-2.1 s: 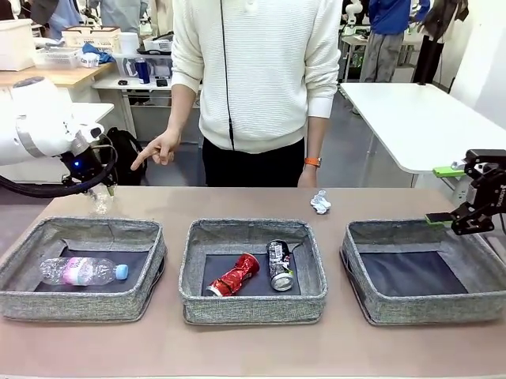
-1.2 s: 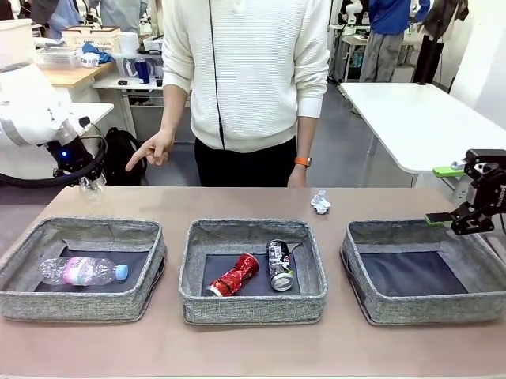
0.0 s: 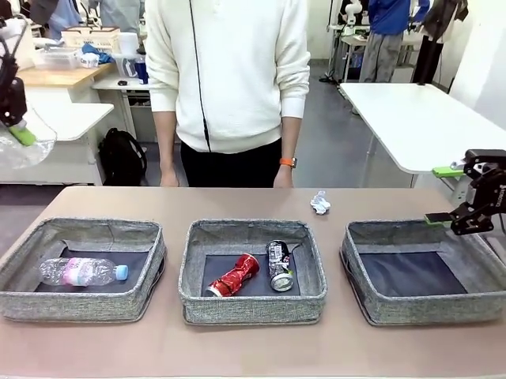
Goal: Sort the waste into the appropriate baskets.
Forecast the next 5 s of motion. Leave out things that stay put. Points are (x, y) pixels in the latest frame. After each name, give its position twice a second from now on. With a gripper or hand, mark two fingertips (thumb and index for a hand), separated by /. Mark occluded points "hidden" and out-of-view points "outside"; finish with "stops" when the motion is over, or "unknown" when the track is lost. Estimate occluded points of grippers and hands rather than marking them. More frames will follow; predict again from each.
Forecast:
clear plastic cup: (24, 142) (52, 107) (188, 58) (270, 62) (275, 76) (274, 74) (274, 74) (274, 74) (274, 74) (274, 74) (234, 88)
hand on the left: (176, 188)/(171, 197) (183, 189)/(177, 198) (195, 189)/(189, 199) (215, 189)/(209, 200) (217, 189)/(211, 199) (206, 189)/(199, 200) (202, 188)/(198, 198) (189, 186)/(185, 193) (171, 167)/(151, 175) (159, 184)/(118, 196) (154, 193)/(111, 207)
hand on the right: (274, 190)/(280, 200) (280, 189)/(285, 198) (291, 191)/(297, 200) (309, 192)/(314, 202) (311, 194)/(315, 204) (298, 194)/(301, 205) stops
robot's left gripper: (27, 143)/(25, 143) (70, 112)/(67, 112) (207, 61)/(204, 61) (280, 69)/(276, 69) (280, 83)/(277, 83) stops

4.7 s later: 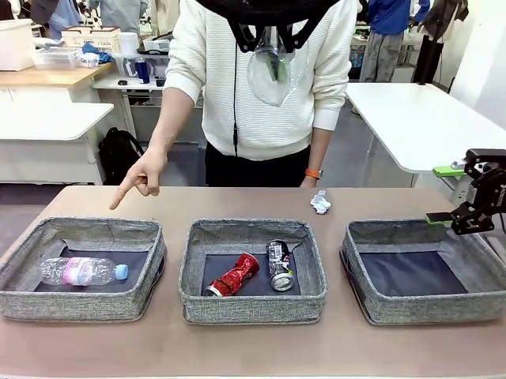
clear plastic cup: (274, 74) (207, 96) (140, 119) (61, 195) (46, 228) (61, 239) (79, 248) (84, 254) (90, 260) (95, 266) (95, 266)
hand on the left: (154, 194)/(111, 208) (154, 192)/(111, 206) (154, 190)/(110, 203) (153, 186)/(110, 200) (155, 184)/(112, 198) (155, 183)/(115, 198) (156, 183)/(117, 198) (169, 184)/(142, 197) (182, 185)/(166, 196) (195, 186)/(191, 195) (180, 189)/(176, 198)
hand on the right: (300, 194)/(304, 205) (299, 194)/(303, 204) (299, 194)/(303, 204) (298, 193)/(302, 203) (297, 193)/(301, 203) (297, 192)/(301, 203) (296, 192)/(300, 202) (290, 192)/(294, 202) (284, 191)/(288, 201) (277, 191)/(282, 201) (272, 190)/(277, 200)
robot's left gripper: (280, 82)/(277, 82) (280, 82)/(277, 82) (195, 114)/(192, 114) (64, 191)/(62, 190) (50, 230)/(47, 230) (62, 235)/(51, 236) (82, 218)/(43, 224) (87, 212)/(45, 221) (101, 185)/(70, 208) (56, 152)/(65, 195) (34, 153)/(46, 197)

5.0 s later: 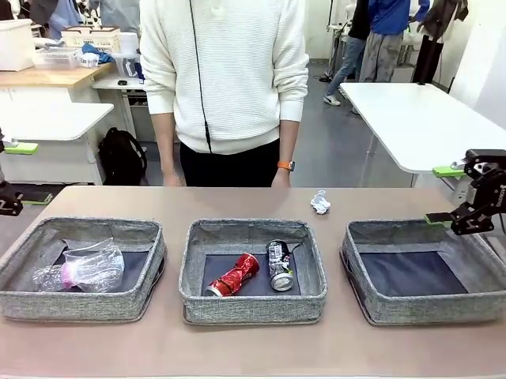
hand on the left: (180, 189)/(176, 198) (181, 189)/(177, 198) (192, 189)/(188, 198) (203, 189)/(197, 198) stops
hand on the right: (272, 190)/(277, 200) (275, 191)/(280, 200) (283, 187)/(290, 193) (290, 166)/(306, 179) (289, 151)/(313, 172) (287, 148)/(312, 170) (285, 146)/(311, 169) (284, 145)/(310, 169) stops
robot's right gripper: (426, 218)/(433, 173) (426, 218)/(433, 173) (426, 218)/(433, 173) (426, 218)/(433, 173) (426, 218)/(433, 173) (425, 218)/(431, 174) (371, 196)/(345, 175) (362, 196)/(328, 191) (362, 193)/(330, 199) (345, 197)/(318, 200) (339, 202)/(315, 203)

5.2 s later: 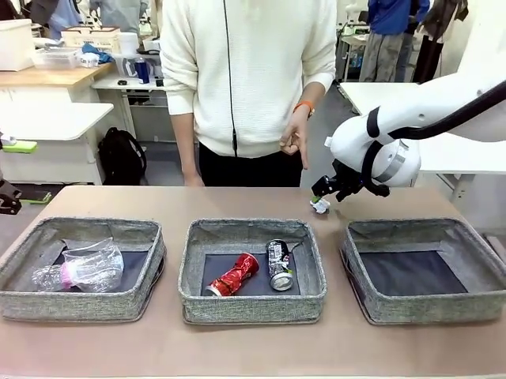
crumpled white paper: (320, 203) (322, 203) (323, 204) (321, 203) (320, 201) (322, 197) (315, 195) (307, 193) (272, 165) (224, 134) (220, 91)
hand on the left: (203, 189)/(198, 198) (203, 189)/(198, 198) (203, 189)/(198, 198) (203, 189)/(198, 198) (203, 189)/(197, 198) (201, 189)/(195, 198) (193, 189)/(188, 198) (185, 189)/(180, 198) (180, 189)/(176, 197) (188, 189)/(183, 198) (201, 189)/(196, 198)
hand on the right: (281, 145)/(306, 169) (281, 145)/(306, 169) (280, 145)/(305, 169) (280, 145)/(305, 169) (279, 146)/(305, 169) (281, 151)/(305, 173) (280, 165)/(297, 182) (280, 179)/(290, 191) (281, 189)/(286, 198) (285, 190)/(291, 200) (293, 191)/(299, 201)
robot's right gripper: (335, 201)/(311, 201) (330, 205)/(307, 204) (319, 206)/(315, 206) (319, 207)/(314, 206) (316, 206)/(315, 206) (326, 201)/(325, 201) (353, 221)/(350, 221) (342, 227)/(339, 227) (280, 175)/(276, 175) (231, 146)/(227, 145) (229, 99)/(225, 99)

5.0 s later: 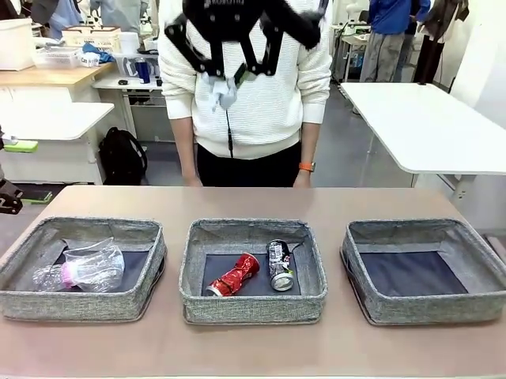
crumpled white paper: (220, 91) (218, 70) (217, 57) (217, 57) (217, 57) (217, 57) (220, 57) (223, 57) (296, 77) (438, 161) (449, 224)
hand on the right: (293, 191)/(299, 201) (295, 192)/(300, 201) (297, 192)/(301, 202) (300, 190)/(305, 201) (311, 182)/(317, 194) (322, 173)/(330, 188) (333, 168)/(353, 183) (344, 165)/(379, 180) (347, 163)/(388, 178) stops
robot's right gripper: (229, 99)/(225, 99) (229, 66)/(224, 67) (227, 66)/(223, 66) (227, 66)/(223, 66) (227, 66)/(223, 66) (227, 66)/(223, 66) (227, 66)/(223, 66) (227, 66)/(223, 66) (301, 76)/(296, 76) (441, 178)/(438, 178) (448, 233)/(444, 232)

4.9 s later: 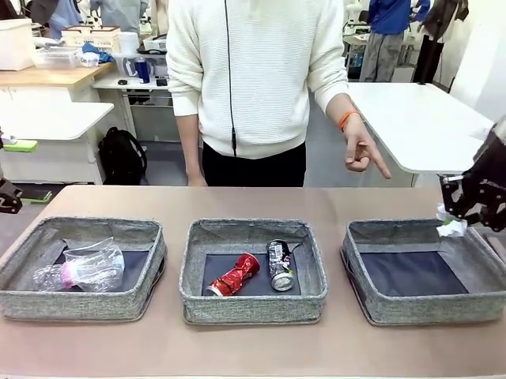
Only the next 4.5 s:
crumpled white paper: (451, 221) (441, 234) (430, 247) (419, 263) (407, 278) (400, 287) stops
hand on the left: (206, 189)/(201, 198) (206, 189)/(201, 198) (205, 189)/(200, 198) (199, 188)/(194, 198) (193, 188)/(188, 198) (187, 188)/(183, 198) (183, 189)/(178, 198) (181, 189)/(177, 198) (191, 188)/(185, 198) (199, 188)/(194, 198)
hand on the right: (349, 163)/(390, 178) (348, 163)/(389, 179) (346, 164)/(385, 180) (336, 169)/(371, 181) (327, 173)/(357, 182) (307, 181)/(326, 189) (284, 189)/(289, 199) (279, 190)/(285, 200) (285, 190)/(291, 200) (291, 191)/(296, 200)
robot's right gripper: (448, 231)/(445, 230) (435, 255)/(432, 253) (451, 259)/(416, 241) (455, 258)/(411, 234) (452, 258)/(409, 232) (411, 229)/(386, 189) (403, 181)/(409, 126) (404, 205)/(405, 150) (406, 198)/(410, 142) (406, 199)/(410, 143)

